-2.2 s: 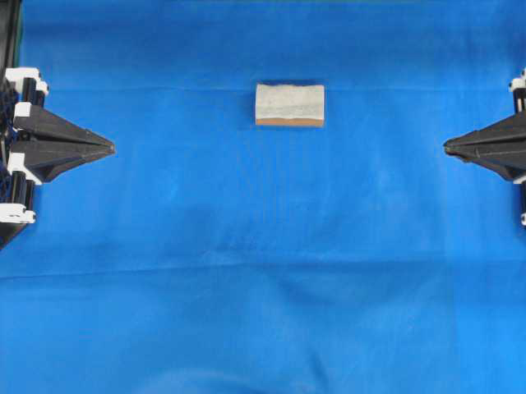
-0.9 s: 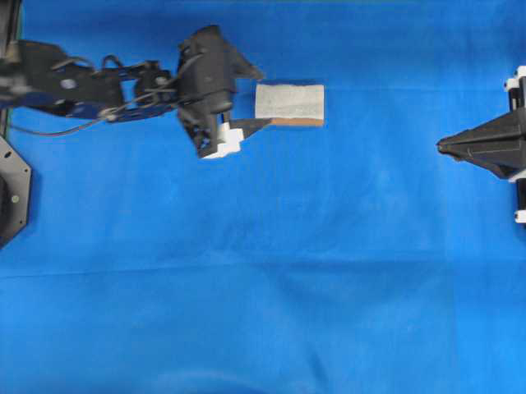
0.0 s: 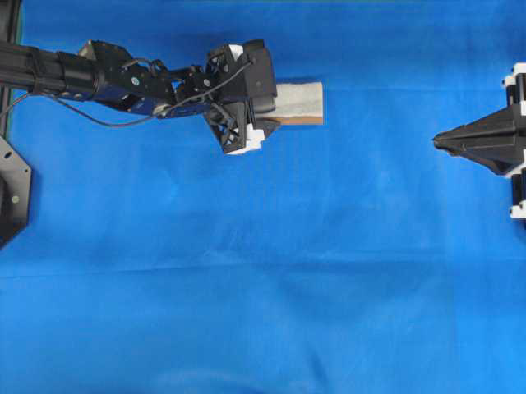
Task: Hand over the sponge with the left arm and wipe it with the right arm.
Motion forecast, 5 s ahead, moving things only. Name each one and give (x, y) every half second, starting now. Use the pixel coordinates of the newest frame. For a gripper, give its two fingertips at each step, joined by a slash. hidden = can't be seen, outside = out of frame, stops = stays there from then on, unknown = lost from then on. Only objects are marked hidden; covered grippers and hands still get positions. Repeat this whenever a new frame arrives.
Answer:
grey and orange sponge: (289, 105) (286, 108) (293, 152) (292, 155) (291, 158) (289, 159) (288, 161) (284, 161) (284, 158) (284, 161) (285, 169)
left gripper: (275, 85)/(281, 124) (267, 104)/(270, 116) (268, 148)/(270, 160) (267, 150)/(269, 163) (267, 152)/(269, 165) (266, 154)/(268, 167) (266, 156)/(268, 168) (261, 154)/(263, 170) (238, 136)/(240, 175) (221, 129)/(224, 178) (209, 130)/(211, 180)
right gripper: (432, 139)/(432, 144) (429, 139)/(429, 144) (428, 135)/(428, 140) (382, 136)/(382, 163) (337, 137)/(336, 181) (304, 137)/(301, 182) (290, 141)/(287, 179) (293, 150)/(290, 165) (299, 148)/(296, 162) (300, 152)/(297, 166) (299, 160)/(296, 173)

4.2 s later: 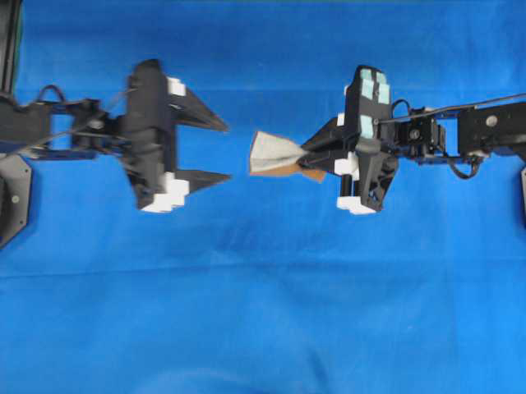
grey and orange sponge: (284, 157) (284, 164) (285, 171) (286, 176) (296, 116) (295, 113) (282, 210) (289, 177) (295, 144) (298, 140) (288, 210)
left gripper: (228, 129)/(231, 176) (217, 130)/(219, 179) (205, 131)/(207, 181) (196, 131)/(197, 182) stops
right gripper: (301, 147)/(298, 162) (300, 155)/(297, 169) (298, 163)/(296, 176) (298, 168)/(296, 181) (310, 109)/(306, 120) (309, 108)/(305, 121) (297, 208)/(294, 221) (304, 175)/(300, 187) (311, 141)/(307, 153) (314, 137)/(309, 149) (303, 202)/(300, 216)

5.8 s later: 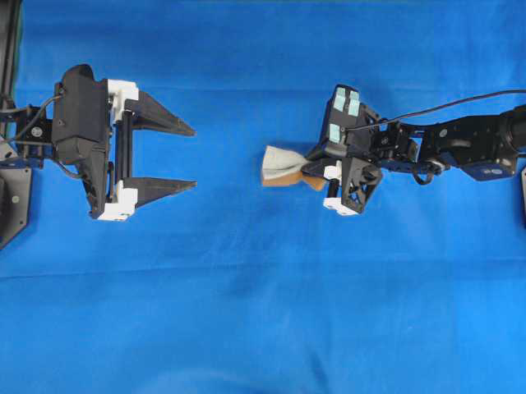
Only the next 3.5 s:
left gripper: (196, 133)/(197, 184) (196, 133)/(197, 184) (196, 133)/(197, 184) (196, 133)/(197, 184) (196, 133)/(197, 184) (196, 133)/(197, 184) (160, 122)/(160, 176) (91, 120)/(89, 176)
right gripper: (305, 157)/(301, 169) (305, 154)/(299, 178) (305, 151)/(298, 187) (304, 141)/(298, 180) (314, 123)/(311, 168) (324, 119)/(321, 165) (358, 115)/(357, 163) (431, 118)/(433, 169)

